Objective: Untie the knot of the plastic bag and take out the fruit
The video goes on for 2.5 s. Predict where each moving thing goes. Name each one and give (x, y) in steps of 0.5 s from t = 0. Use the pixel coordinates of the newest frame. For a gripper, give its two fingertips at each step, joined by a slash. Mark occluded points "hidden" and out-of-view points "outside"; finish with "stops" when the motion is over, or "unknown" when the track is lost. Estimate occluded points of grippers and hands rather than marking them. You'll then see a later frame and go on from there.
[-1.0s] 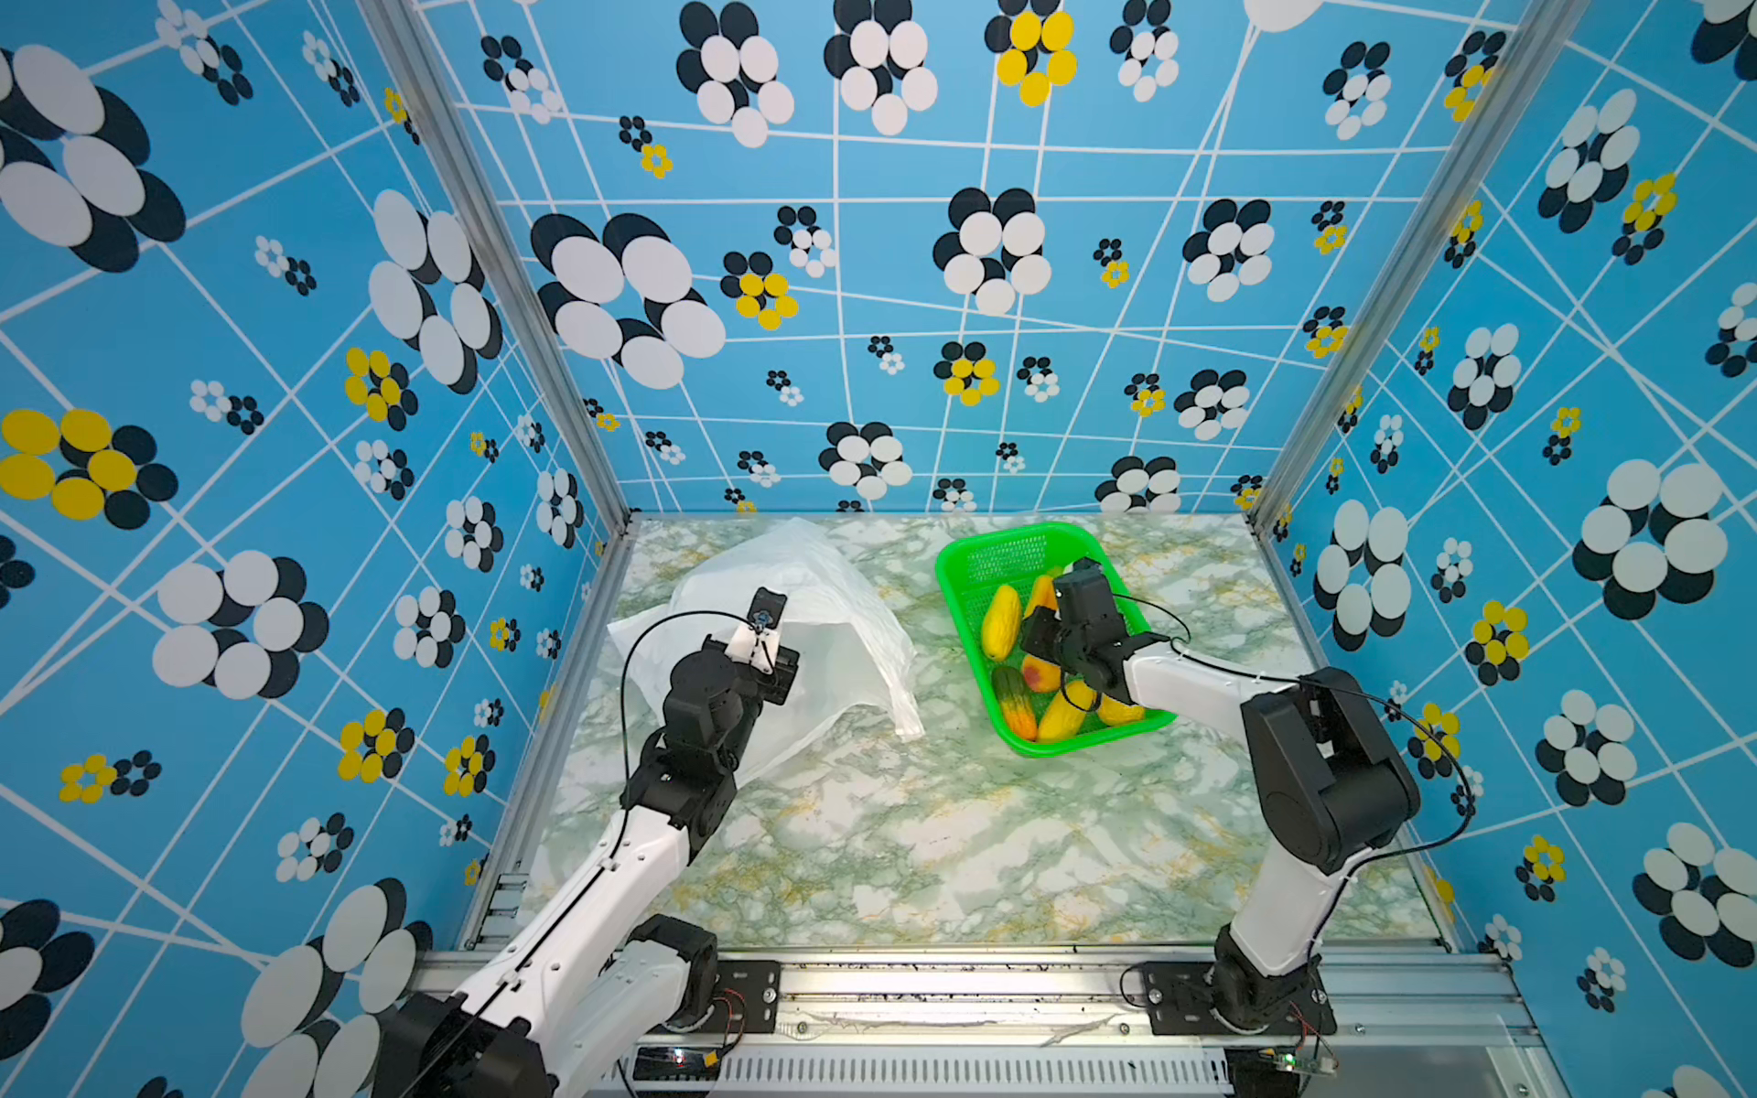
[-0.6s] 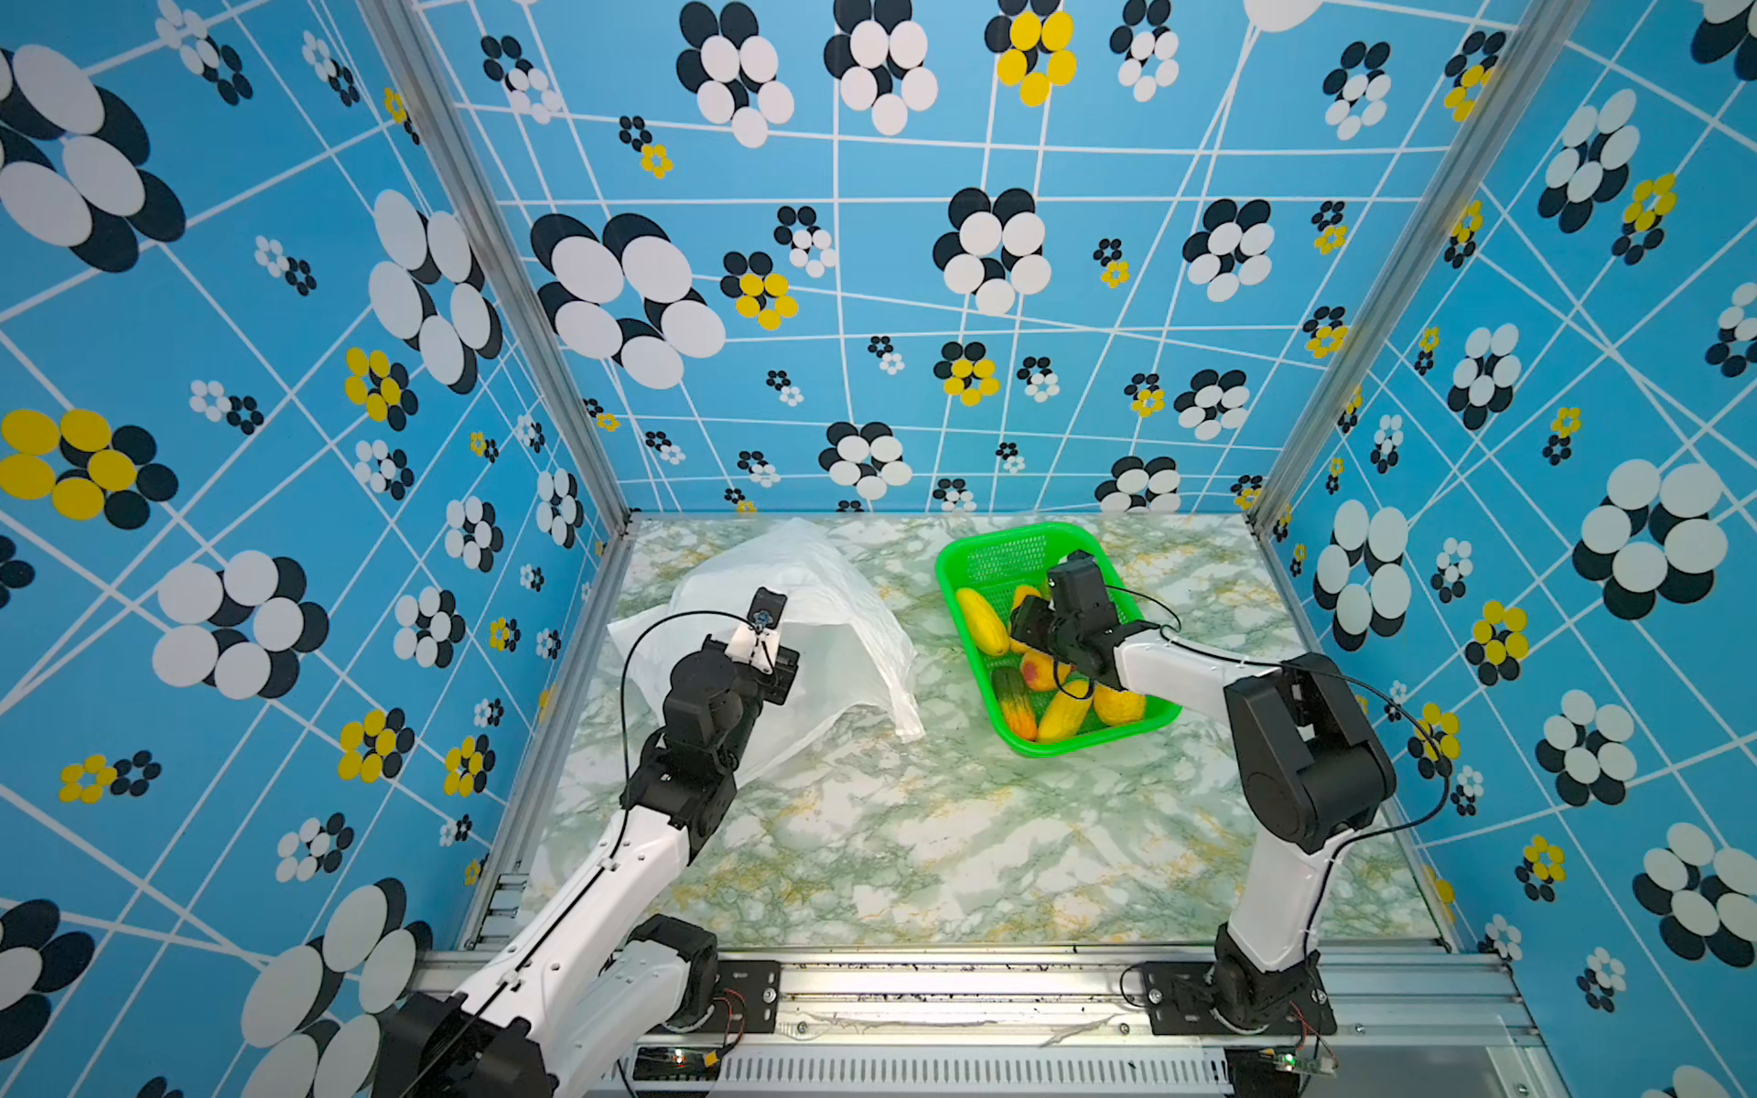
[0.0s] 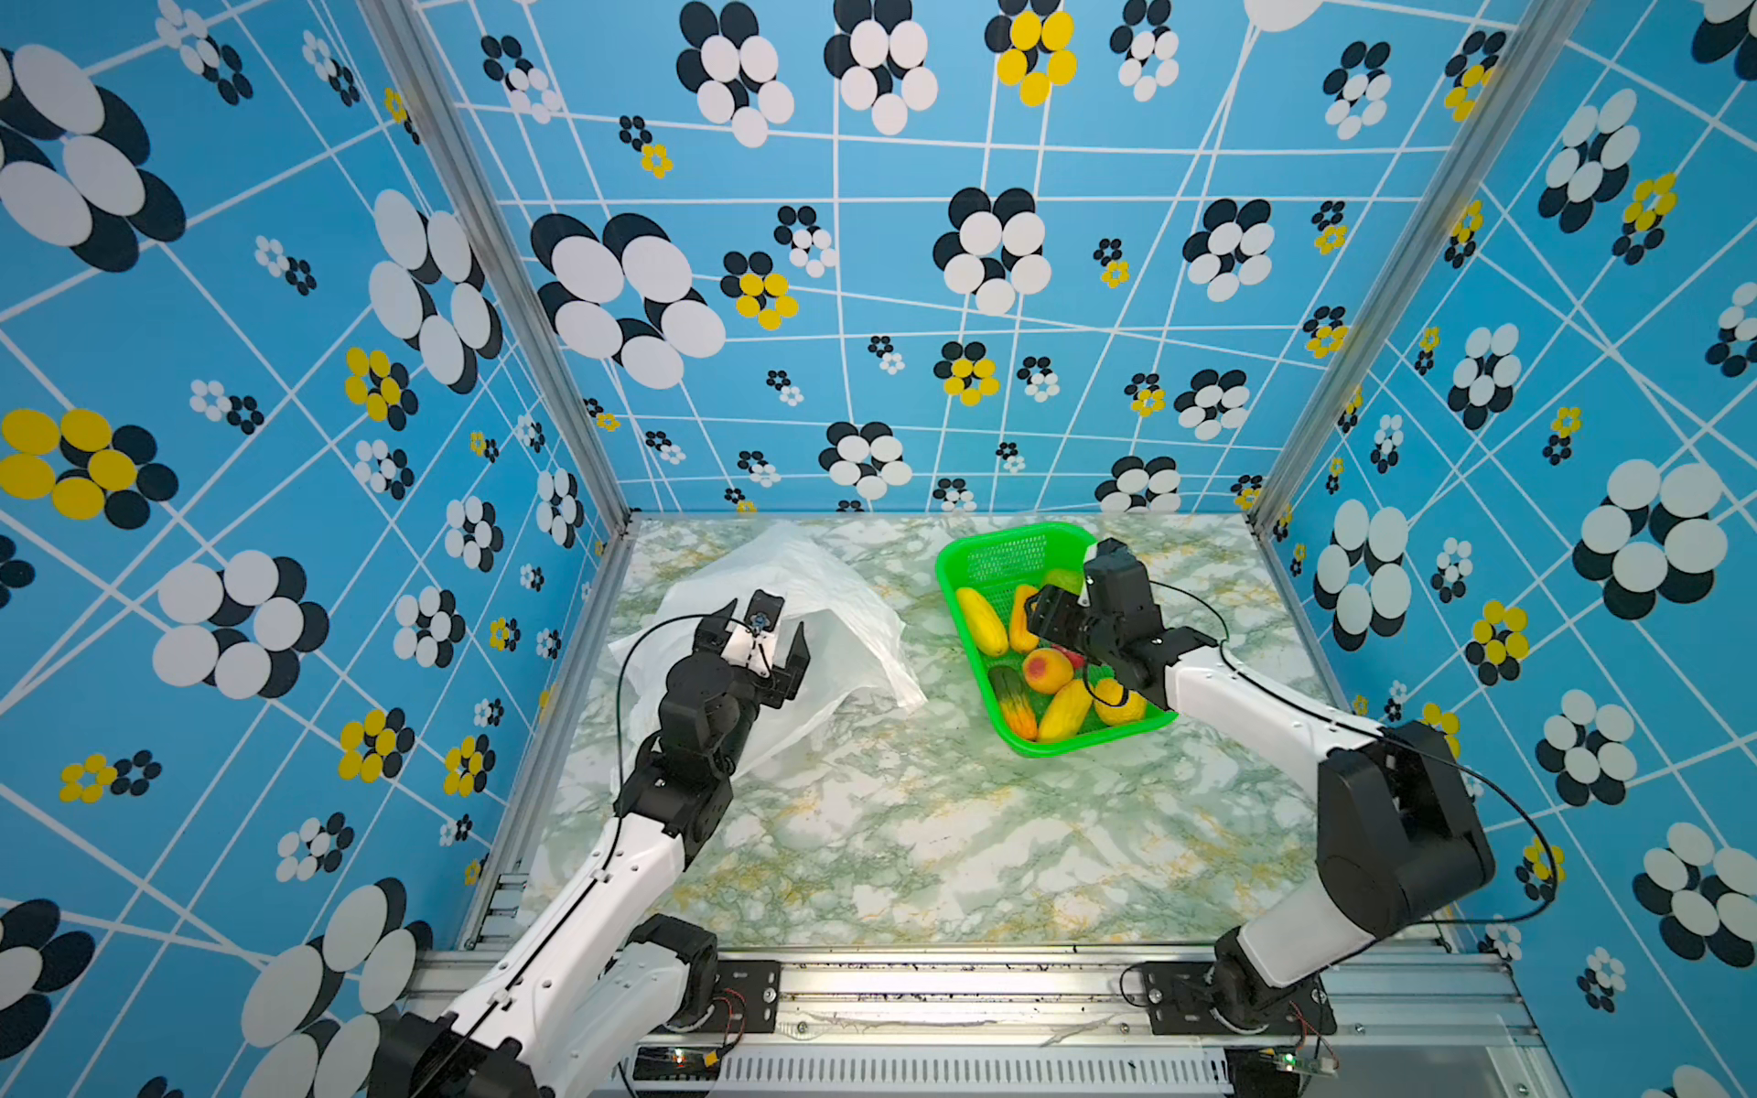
robot's left gripper: (738, 602)/(800, 625) (668, 635)/(760, 650) (684, 688)/(764, 697) (702, 693)/(774, 705) (743, 662)/(807, 683) (721, 677)/(786, 688)
robot's right gripper: (1027, 604)/(1067, 620) (1094, 584)/(1157, 611) (1178, 587)/(1257, 609) (1198, 671)/(1269, 696) (1160, 635)/(1227, 648) (1160, 638)/(1228, 650)

